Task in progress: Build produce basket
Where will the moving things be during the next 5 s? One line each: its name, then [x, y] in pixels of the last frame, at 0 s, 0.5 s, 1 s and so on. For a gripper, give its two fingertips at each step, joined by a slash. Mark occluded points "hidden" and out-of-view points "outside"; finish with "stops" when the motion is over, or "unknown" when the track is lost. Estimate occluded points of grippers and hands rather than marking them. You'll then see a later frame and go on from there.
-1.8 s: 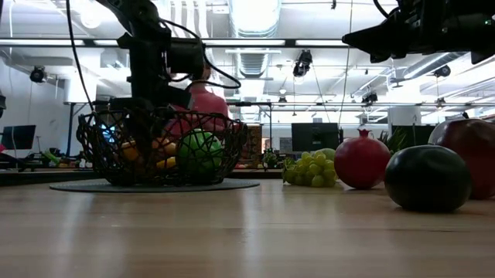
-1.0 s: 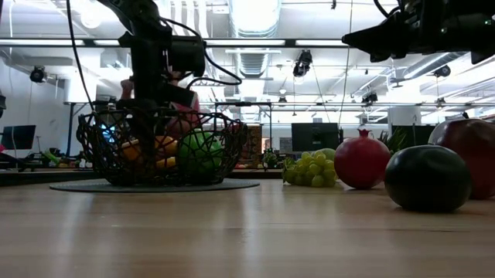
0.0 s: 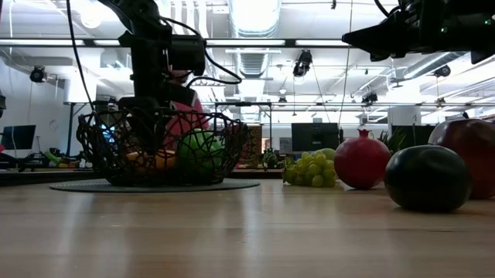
light green pear: [326, 162] [326, 162] [326, 162] [326, 162] [326, 162] [326, 162] [325, 163] [324, 163] [316, 152] [303, 134] [276, 98]
robot's left gripper: [158, 148]/[150, 151] [196, 95]/[190, 95] [209, 45]/[210, 44] [207, 45]/[209, 44] [202, 36]/[205, 34] [199, 31]/[202, 28] [199, 32]/[202, 29] [199, 32]/[202, 28] [199, 34]/[202, 30] [198, 29]/[202, 26] [186, 13]/[189, 3]
robot's right gripper: [344, 35]/[344, 35] [331, 58]/[331, 58] [300, 55]/[300, 55] [312, 93]/[312, 93] [322, 115]/[327, 117] [317, 140]/[334, 140] [319, 158]/[333, 157] [312, 164]/[325, 162] [312, 161]/[323, 160] [301, 129]/[310, 126] [266, 78]/[272, 69]

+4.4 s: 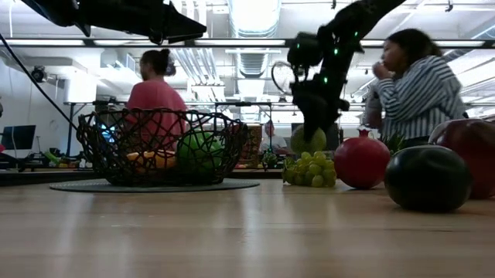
orange oblong produce: [151, 161] [151, 161] [151, 161] [151, 161] [151, 161] [151, 161] [151, 161] [149, 161] [142, 160] [135, 160] [135, 160]
light green pear: [308, 141] [282, 106] [255, 70] [240, 47] [241, 41] [242, 41] [242, 43] [237, 53] [213, 103] [189, 153] [189, 153]
green bell pepper: [200, 153] [200, 153] [200, 153] [200, 153] [200, 153] [200, 153] [200, 153] [197, 153] [182, 152] [167, 151] [165, 151]
robot's left gripper: [199, 32]/[202, 29] [188, 13]/[192, 5] [188, 3]/outside [213, 17]/outside [230, 25]/[230, 7] [234, 25]/[234, 15] [234, 18]/[234, 18] [234, 18]/[234, 18] [230, 14]/[230, 14] [218, 34]/[218, 34] [178, 82]/[178, 82]
robot's right gripper: [304, 138]/[314, 136] [274, 85]/[280, 78] [253, 73]/[253, 57] [249, 53]/[245, 30] [250, 51]/[245, 27] [251, 52]/[245, 28] [251, 55]/[244, 28] [250, 55]/[245, 26] [247, 55]/[250, 32] [256, 64]/[260, 42] [287, 68]/[290, 56]

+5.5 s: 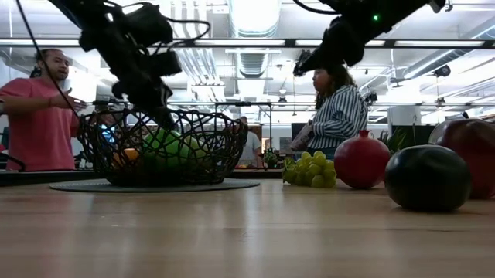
orange oblong produce: [135, 160] [142, 160] stops
light green pear: [189, 153] [200, 152] [206, 151] stops
red pomegranate: [362, 161] [362, 161] [362, 161] [362, 161] [362, 161] [362, 161] [362, 161] [362, 161] [360, 161] [360, 161] [353, 136]
green bell pepper: [165, 151] [171, 152] stops
robot's left gripper: [172, 126]/[172, 126] [191, 129]/[191, 129] [197, 117]/[197, 117] [201, 79]/[201, 79] [194, 9]/[194, 9] stops
robot's right gripper: [299, 70]/[300, 67] [299, 73]/[300, 72] [299, 73]/[300, 72] [300, 73]/[300, 73] [295, 66]/[296, 66] [308, 81]/[310, 86] [361, 111]/[357, 117] [365, 136]/[362, 133] [360, 154]/[358, 151] stops

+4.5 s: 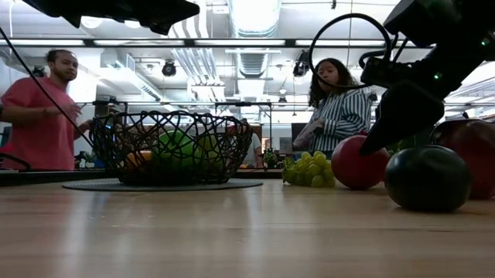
red pomegranate: [360, 161] [353, 136] [346, 111] [292, 36] [244, 59] [229, 83] [219, 115] [214, 153] stops
robot's left gripper: [196, 9]/[196, 9] [196, 9]/[196, 9] [196, 2]/[196, 2] outside outside outside outside outside outside [164, 1]/[164, 1] [178, 1]/[178, 1]
robot's right gripper: [360, 154]/[359, 152] [360, 154]/[359, 152] [348, 97]/[347, 101] [292, 22]/[294, 32] [242, 46]/[247, 53] [227, 69]/[232, 77] [214, 103]/[222, 107] [214, 113]/[223, 116] [218, 88]/[227, 94] [235, 59]/[239, 70] [270, 44]/[270, 56]

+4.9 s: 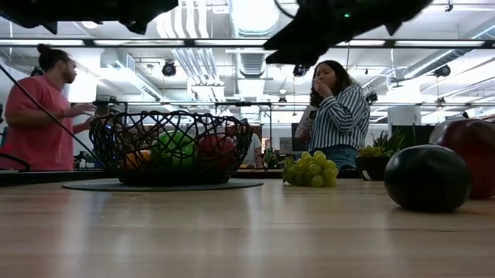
robot's left gripper: [175, 2]/[175, 2] [189, 1]/[189, 1] outside [182, 11]/[182, 11] [39, 28]/[39, 28] outside outside outside outside outside outside
robot's right gripper: [263, 47]/[264, 59] [290, 30]/[288, 40] [308, 3]/[306, 10] [309, 14]/[306, 18] [308, 24]/[306, 26] [308, 26]/[306, 28] stops

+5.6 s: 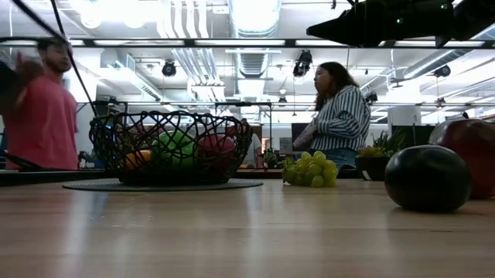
olive-green round fruit: hidden [94, 53] [152, 29] [146, 76] [132, 115] [130, 133] [128, 138] stops
robot's left gripper: outside [68, 60]/[90, 40] [137, 34]/[151, 18] [131, 79]/[144, 74] [117, 111]/[130, 111] [121, 128]/[133, 131] [119, 135]/[130, 138] [120, 129]/[134, 132] [163, 92]/[169, 86] [210, 26]/[209, 19] [193, 15]/[194, 12]
robot's right gripper: [308, 29]/[306, 29] [308, 29]/[306, 29] [308, 29]/[306, 29] [308, 30]/[306, 29] [308, 30]/[306, 30] [308, 30]/[306, 30] [308, 30]/[306, 30] [308, 30]/[306, 30] [308, 29]/[306, 32] [312, 61]/[315, 79] [302, 39]/[306, 68]

